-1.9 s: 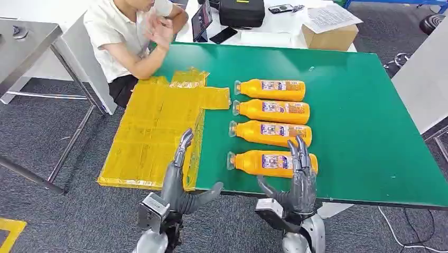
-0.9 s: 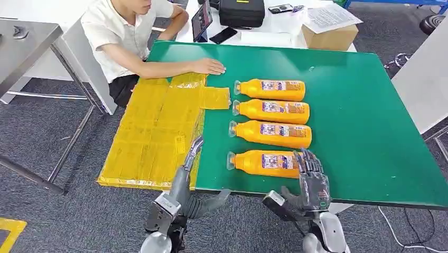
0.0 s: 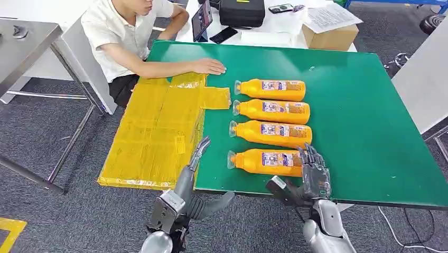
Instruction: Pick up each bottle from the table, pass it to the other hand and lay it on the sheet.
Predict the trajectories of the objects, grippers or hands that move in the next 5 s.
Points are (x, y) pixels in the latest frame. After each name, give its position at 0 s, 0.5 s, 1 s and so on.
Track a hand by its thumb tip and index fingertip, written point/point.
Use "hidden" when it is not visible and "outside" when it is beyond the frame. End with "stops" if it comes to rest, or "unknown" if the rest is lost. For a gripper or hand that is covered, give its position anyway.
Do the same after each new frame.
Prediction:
orange detergent bottle: (274, 162) (273, 161) (272, 153) (270, 153) (265, 156) (257, 149) (225, 158) (199, 174) (197, 168) (196, 162) (195, 157)
left robot hand: (232, 193)/(208, 137) (233, 192)/(209, 136) (234, 191)/(210, 135) (232, 190)/(208, 134) (226, 189)/(201, 138) (215, 184)/(191, 147) (223, 189)/(199, 150) (224, 183)/(205, 144) (213, 179)/(202, 142) (202, 174)/(200, 140) (190, 170)/(197, 138)
right robot hand: (286, 182)/(300, 147) (287, 178)/(298, 142) (288, 169)/(293, 142) (288, 169)/(291, 143) (282, 178)/(287, 150) (264, 174)/(280, 149) (238, 180)/(251, 151) (220, 198)/(223, 158) (225, 196)/(232, 156) (230, 194)/(241, 154) (235, 192)/(250, 152)
human hand on the left: (214, 62)/(226, 68) (214, 62)/(226, 70) (214, 63)/(226, 71) (213, 63)/(225, 71) (213, 64)/(225, 71) (214, 62)/(226, 69) (214, 62)/(226, 69) (214, 62)/(226, 68) (199, 44)/(209, 52) (183, 26)/(193, 35) (168, 8)/(176, 18)

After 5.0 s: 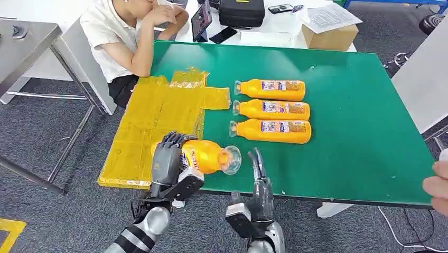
orange detergent bottle: (195, 157) (186, 153) (177, 150) (172, 149) (172, 150) (172, 151) (171, 150) (173, 107) (176, 75) (178, 73) (178, 72)
orange detergent bottle: (272, 131) (272, 131) (272, 131) (273, 135) (275, 144) (278, 154) (278, 155) (277, 154) stops
left robot hand: (190, 170)/(197, 138) (183, 168)/(191, 134) (176, 167)/(185, 131) (177, 165)/(180, 127) (192, 163)/(178, 121) (206, 160)/(175, 116) (219, 166)/(186, 118) (225, 170)/(193, 120) (228, 171)/(196, 120) (229, 172)/(197, 120) (228, 171)/(196, 123)
right robot hand: (235, 192)/(250, 152) (252, 184)/(266, 147) (268, 175)/(282, 142) (276, 171)/(292, 141) (272, 175)/(291, 144) (268, 180)/(290, 148) (278, 182)/(302, 149) (290, 176)/(305, 141) (293, 170)/(302, 137) (292, 167)/(302, 139) (293, 169)/(302, 142)
human hand on the left: (168, 8)/(176, 18) (185, 24)/(195, 32) (202, 40)/(213, 47) (217, 64)/(227, 70) (226, 99)/(233, 108) (235, 134)/(239, 146) (199, 135)/(198, 150) (185, 93)/(184, 105) (194, 68)/(194, 76) (196, 87)/(199, 93) (194, 100)/(199, 105)

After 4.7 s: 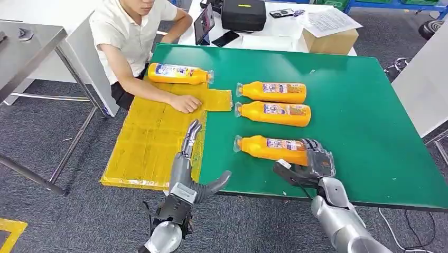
orange detergent bottle: (279, 150) (278, 152) (278, 153) (268, 153) (251, 154) (228, 158) (215, 159) (214, 159) (213, 162) (193, 157) (180, 152)
left robot hand: (230, 172)/(197, 120) (227, 171)/(195, 126) (225, 173)/(197, 134) (224, 176)/(198, 140) (222, 176)/(199, 141) (223, 170)/(200, 142) (226, 160)/(199, 142) (228, 160)/(198, 143) (227, 164)/(196, 145) (209, 165)/(184, 139) (196, 165)/(184, 137)
right robot hand: (293, 166)/(302, 140) (294, 170)/(302, 143) (294, 174)/(302, 146) (282, 177)/(292, 149) (262, 181)/(273, 153) (236, 185)/(249, 157) (220, 189)/(235, 160) (216, 194)/(231, 158) (216, 201)/(231, 160) (280, 185)/(300, 157) (305, 185)/(330, 153)
human hand on the left: (195, 100)/(200, 105) (194, 100)/(198, 105) (194, 100)/(199, 105) (195, 99)/(201, 106) (197, 98)/(201, 107) (197, 98)/(202, 107) (197, 98)/(202, 107) (197, 98)/(202, 107) (197, 98)/(202, 107) (197, 98)/(202, 107) (214, 98)/(218, 107)

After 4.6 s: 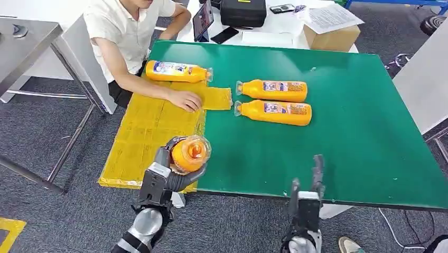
orange detergent bottle: (188, 155) (179, 152) (170, 148) (172, 150) (176, 152) (176, 152) (174, 141) (172, 110) (171, 87) stops
orange detergent bottle: (273, 112) (273, 112) (273, 112) (274, 113) (277, 126) (281, 152) (281, 156) (281, 155) (281, 156) (280, 156) (281, 152)
left robot hand: (205, 166)/(181, 138) (194, 165)/(184, 137) (183, 164)/(187, 137) (190, 167)/(198, 134) (202, 168)/(208, 128) (216, 155)/(202, 108) (233, 160)/(202, 106) (253, 187)/(230, 126) (258, 192)/(237, 129) (258, 190)/(238, 127) (260, 189)/(240, 126)
right robot hand: (295, 180)/(317, 156) (307, 186)/(333, 153) (318, 191)/(350, 150) (321, 193)/(353, 149) (320, 194)/(352, 150) (313, 190)/(345, 152) (295, 185)/(321, 152) (288, 187)/(305, 151) (296, 183)/(307, 148) (292, 176)/(302, 141) (292, 167)/(304, 137)
human hand on the left: (197, 98)/(202, 107) (218, 98)/(222, 107) (239, 98)/(243, 108) (243, 101)/(247, 109) (243, 114)/(246, 122) (242, 134)/(245, 145) (222, 132)/(227, 143) (194, 106)/(201, 115) (183, 95)/(189, 103) (169, 116)/(173, 122) (169, 114)/(172, 121)

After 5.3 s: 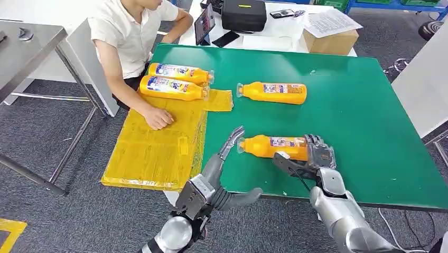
orange detergent bottle: (281, 147) (277, 147) (273, 147) (282, 137) (259, 144) (216, 157) (208, 158) (206, 155) (196, 150) (188, 152) (186, 150)
left robot hand: (261, 189)/(242, 127) (257, 187)/(234, 127) (252, 184)/(227, 126) (230, 195)/(205, 148) (224, 183)/(198, 144) (227, 170)/(200, 134) (227, 166)/(206, 129) (223, 165)/(198, 138) (215, 157)/(183, 136) (197, 170)/(195, 133) (193, 166)/(196, 131)
right robot hand: (294, 161)/(306, 136) (292, 163)/(302, 138) (289, 165)/(298, 140) (288, 165)/(304, 139) (264, 170)/(280, 141) (228, 184)/(238, 149) (220, 187)/(229, 150) (209, 197)/(224, 148) (207, 202)/(222, 154) (279, 165)/(321, 136) (300, 174)/(345, 137)
human hand on the left: (169, 115)/(174, 122) (168, 115)/(173, 122) (167, 115)/(171, 122) (167, 113)/(171, 120) (167, 113)/(171, 120) (167, 113)/(171, 120) (167, 113)/(171, 120) (167, 113)/(171, 120) (166, 113)/(169, 120) (197, 82)/(201, 87) (218, 84)/(226, 85)

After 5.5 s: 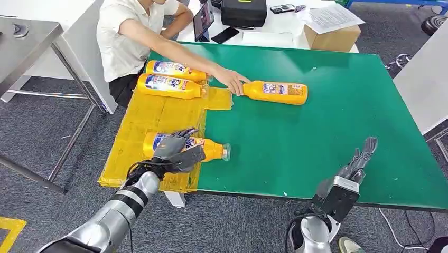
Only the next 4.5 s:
orange detergent bottle: (185, 147) (185, 148) (185, 149) (182, 141) (174, 120) (168, 101) stops
orange detergent bottle: (274, 92) (276, 101) (281, 132) (282, 155) (282, 154) (282, 152) (280, 152) (280, 151) (281, 151) (269, 151)
left robot hand: (189, 163)/(197, 129) (195, 164)/(197, 125) (207, 162)/(191, 118) (219, 161)/(183, 112) (233, 176)/(202, 120) (235, 177)/(207, 122) (241, 180)/(216, 126) (244, 182)/(220, 128) (246, 184)/(224, 128) (237, 186)/(214, 137)
right robot hand: (322, 184)/(369, 138) (321, 183)/(365, 138) (298, 181)/(335, 140) (275, 176)/(299, 142) (298, 168)/(311, 135) (297, 165)/(305, 132) (293, 165)/(296, 133) (291, 163)/(294, 137) (296, 166)/(297, 140) (282, 173)/(286, 144)
human hand on the left: (239, 85)/(251, 82) (241, 95)/(254, 92) (244, 123)/(255, 124) (228, 133)/(236, 139) (190, 115)/(197, 122) (183, 68)/(190, 76) (201, 36)/(206, 41) (214, 42)/(219, 47) stops

